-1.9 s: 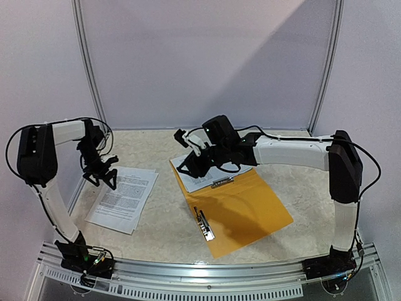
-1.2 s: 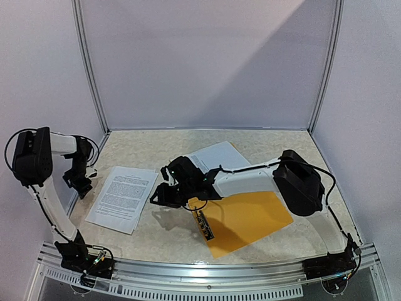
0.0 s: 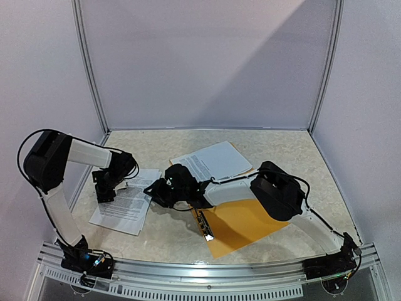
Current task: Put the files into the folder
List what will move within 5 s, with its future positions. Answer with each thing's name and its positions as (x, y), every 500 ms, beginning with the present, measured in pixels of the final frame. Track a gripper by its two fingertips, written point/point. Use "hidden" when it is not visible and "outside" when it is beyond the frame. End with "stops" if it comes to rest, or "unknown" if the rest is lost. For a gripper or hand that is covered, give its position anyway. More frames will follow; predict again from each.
printed paper sheet with title: (125, 200) (125, 199) (125, 199) (127, 198) (123, 158) (151, 163) (156, 165) (145, 141) (133, 110) (131, 103) (133, 104)
robot's left gripper: (96, 183)/(100, 201) (96, 183)/(101, 201) (96, 183)/(101, 201) (99, 179)/(108, 196) (90, 109)/(103, 127) (116, 99)/(114, 133) (140, 120)/(135, 145) (135, 129)/(135, 129) (94, 84)/(94, 84) (103, 82)/(103, 82) (99, 77)/(99, 77)
robot's right gripper: (145, 190)/(151, 196) (141, 187)/(146, 191) (139, 190)/(143, 194) (138, 190)/(138, 190) (120, 149)/(120, 149) (160, 160)/(160, 160) (169, 158)/(169, 158) (173, 146)/(181, 129) (223, 110)/(233, 95) (197, 125)/(197, 106) (220, 130)/(220, 107)

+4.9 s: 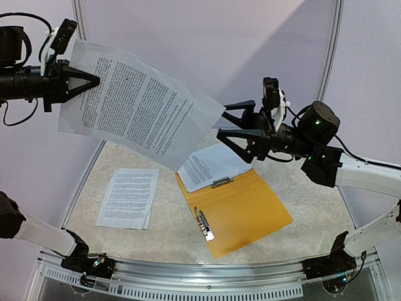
printed paper sheet with title: (133, 105) (132, 97) (130, 91) (131, 94) (137, 101) (156, 128) (225, 175) (264, 202) (263, 206) (255, 203) (251, 206)
robot's left gripper: (100, 78)/(100, 78) (102, 75)/(102, 75) (102, 75)/(102, 75) (99, 74)/(99, 74) (103, 77)/(103, 77) (106, 89)/(115, 103) (126, 136)/(138, 149) (158, 168)/(168, 183) (164, 182)/(174, 197) (166, 187)/(175, 202) (167, 188)/(176, 203)
robot's right gripper: (217, 132)/(217, 109) (200, 126)/(204, 110) (187, 104)/(191, 95) (192, 111)/(199, 104) (186, 100)/(186, 100) (194, 115)/(194, 115) (247, 159)/(247, 159) (274, 179)/(274, 179) (271, 185)/(271, 185) (266, 180)/(266, 180) (259, 182)/(259, 182)

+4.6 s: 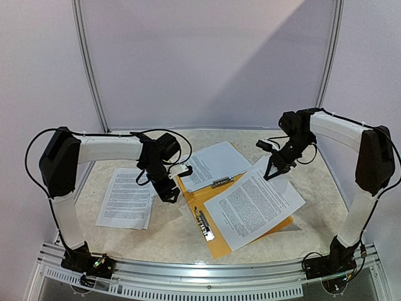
printed paper sheet with title: (254, 203) (250, 206) (246, 209) (244, 212) (244, 213) (244, 213) (243, 212) (243, 211) (243, 211) (243, 212) (243, 214)
robot's right gripper: (266, 179)/(266, 179) (259, 183)/(259, 183) (258, 188)/(258, 188) (256, 191)/(256, 191) (254, 191)/(257, 193) (259, 193)/(261, 193) (257, 191)/(257, 191) (255, 188)/(255, 188) (256, 190)/(256, 190) (256, 191)/(256, 191) (251, 187)/(262, 194)

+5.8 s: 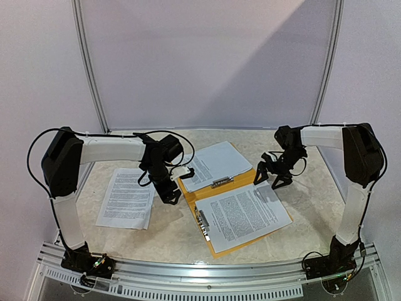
printed paper sheet with full-page text: (128, 198) (128, 198) (128, 198) (128, 198) (128, 198) (128, 198) (129, 198) (131, 196) (134, 193) (136, 183) (138, 172)
robot's left gripper: (167, 189)/(176, 204) (168, 188)/(177, 203) (167, 189)/(176, 204) (166, 175)/(174, 192) (101, 158)/(113, 172) (76, 178)/(88, 194) (90, 190)/(98, 208) (98, 189)/(104, 208) (100, 189)/(108, 208) (105, 184)/(115, 201) (114, 143)/(119, 161)
robot's right gripper: (255, 184)/(272, 188) (251, 185)/(269, 189) (251, 183)/(269, 187) (260, 158)/(279, 157) (262, 107)/(280, 101) (179, 131)/(197, 127) (155, 196)/(174, 197) (144, 201)/(161, 206) (136, 198)/(150, 207) (144, 204)/(144, 204) (149, 190)/(149, 190)

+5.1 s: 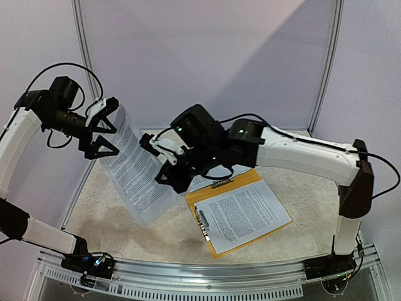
printed paper sheet with full-page text: (139, 169) (155, 160) (165, 152) (168, 127) (169, 110) (186, 114) (212, 121) (253, 163) (252, 192) (249, 202) (247, 205)
robot's left gripper: (117, 131)/(119, 152) (122, 118)/(123, 142) (140, 139)/(138, 149) (136, 121)/(136, 121) (131, 107)/(131, 107) (131, 104)/(131, 104) (136, 120)/(143, 127) (158, 161)/(168, 173) (175, 188)/(182, 202) (175, 197)/(182, 210) (175, 198)/(182, 211)
robot's right gripper: (157, 180)/(157, 180) (189, 177)/(189, 177) (201, 162)/(201, 162) (211, 149)/(229, 125) (231, 124)/(248, 109) (212, 114)/(215, 112) (232, 107)/(232, 107) (275, 157)/(275, 157) (265, 173)/(265, 173) (265, 181)/(265, 181) (263, 182)/(263, 182)

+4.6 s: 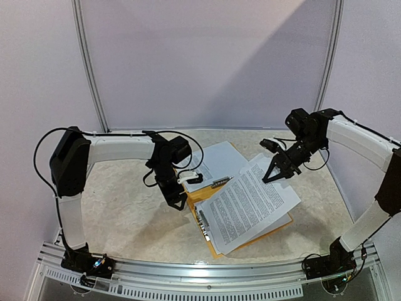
printed paper sheet with full-page text: (249, 203) (246, 206) (246, 210) (245, 213) (244, 216) stops
robot's left gripper: (175, 197)/(182, 210) (175, 198)/(182, 211) (175, 198)/(182, 211) (175, 198)/(182, 211) (175, 199)/(182, 211) (175, 199)/(182, 211) (174, 195)/(180, 208) (177, 173)/(185, 181) (190, 193)/(196, 197) (191, 201)/(197, 205) (193, 206)/(199, 208)
robot's right gripper: (264, 182)/(264, 182) (262, 183)/(262, 183) (260, 187)/(261, 188) (253, 186)/(268, 190) (255, 189)/(274, 191) (257, 180)/(277, 181) (234, 175)/(249, 171) (214, 199)/(219, 197) (209, 213)/(212, 212) (204, 215)/(206, 216) (206, 218)/(209, 218)

